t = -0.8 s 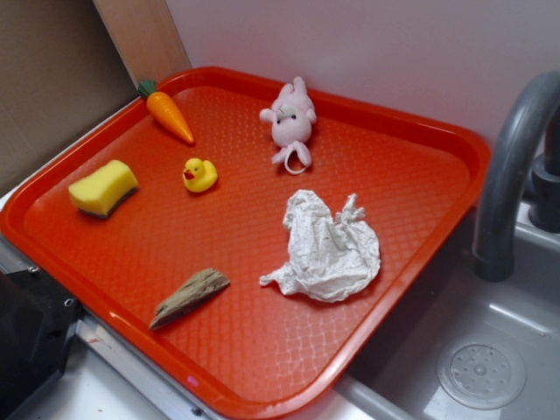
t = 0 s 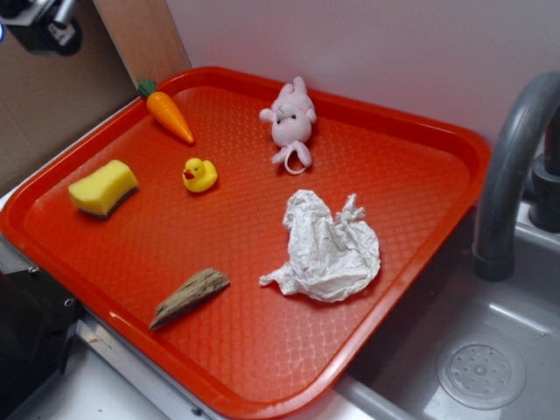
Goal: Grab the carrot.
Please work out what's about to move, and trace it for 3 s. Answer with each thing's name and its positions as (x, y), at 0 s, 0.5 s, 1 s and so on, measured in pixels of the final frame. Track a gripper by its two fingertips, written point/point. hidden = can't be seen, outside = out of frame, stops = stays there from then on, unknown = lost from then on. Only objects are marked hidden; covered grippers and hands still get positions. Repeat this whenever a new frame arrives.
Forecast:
robot's right gripper: outside/(54, 41) (32, 85)/(98, 70) (112, 102)/(167, 86) (137, 112)/(188, 97) (138, 133)/(182, 119) (146, 131)/(180, 124) (140, 88)/(170, 94)

